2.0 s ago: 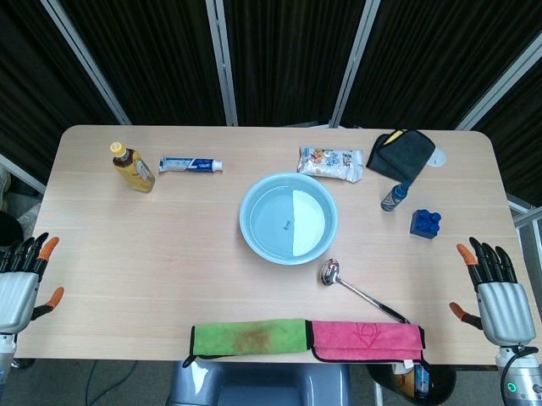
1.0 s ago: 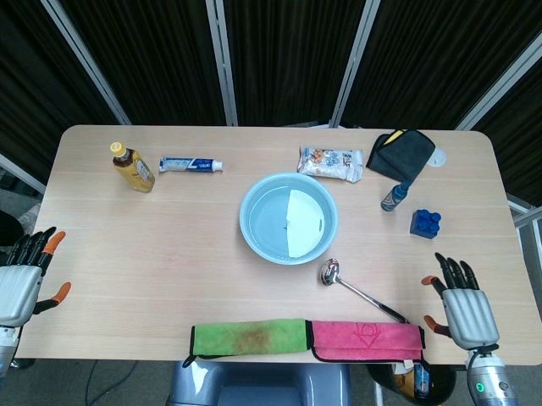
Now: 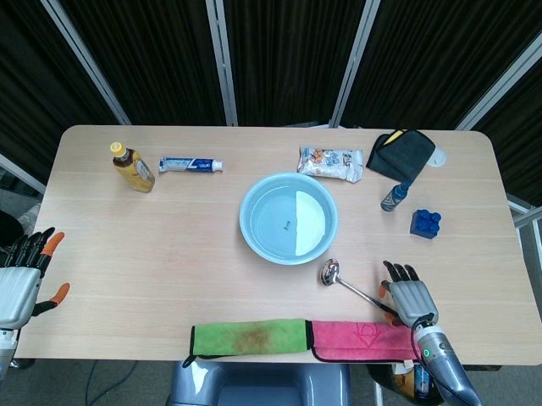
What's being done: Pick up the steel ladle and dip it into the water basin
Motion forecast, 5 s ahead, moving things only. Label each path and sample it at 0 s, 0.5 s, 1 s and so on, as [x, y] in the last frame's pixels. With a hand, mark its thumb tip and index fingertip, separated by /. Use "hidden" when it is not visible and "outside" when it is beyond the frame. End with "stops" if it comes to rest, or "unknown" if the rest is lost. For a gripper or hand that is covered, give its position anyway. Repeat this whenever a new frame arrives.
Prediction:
steel ladle: [359, 292] [359, 292] [359, 292] [359, 292] [359, 292] [359, 292] [358, 293] [359, 303] [362, 302] [368, 300] [371, 305]
right robot hand: [386, 314]/[381, 296] [381, 313]/[376, 297] [378, 312]/[372, 295] [376, 310]/[371, 293] [374, 307]/[369, 293] [372, 304]/[368, 295] [371, 304]/[368, 297] [371, 303]/[368, 297] [375, 302]/[373, 297] [384, 303]/[382, 295] [390, 308]/[388, 300]

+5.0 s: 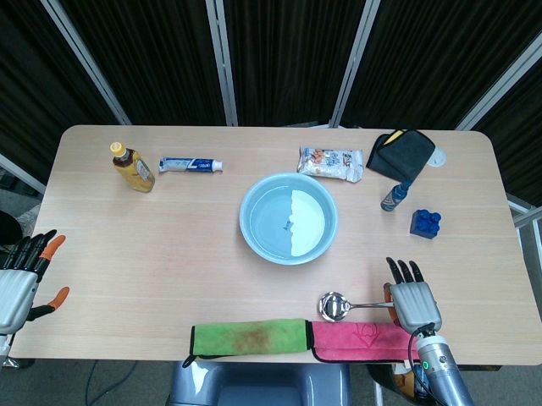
steel ladle: [371, 305] [372, 299] [373, 277] [370, 260] [341, 255] [323, 243] [317, 233] [313, 231] [308, 235] [307, 238] [309, 239]
left robot hand: [68, 288]/[64, 236] [66, 289]/[62, 238] [64, 289]/[61, 238] [71, 291]/[68, 239] [66, 285]/[61, 233] [61, 279]/[54, 228] [57, 276]/[50, 225] [48, 271]/[38, 221] stops
right robot hand: [390, 308]/[388, 300] [392, 301]/[389, 293] [395, 279]/[393, 271] [393, 262]/[391, 254] [362, 255]/[358, 248] [342, 243]/[340, 236] [335, 232]/[333, 225] [331, 229]/[329, 223] [327, 234]/[324, 228] [326, 239]/[323, 233] [326, 240]/[324, 234]

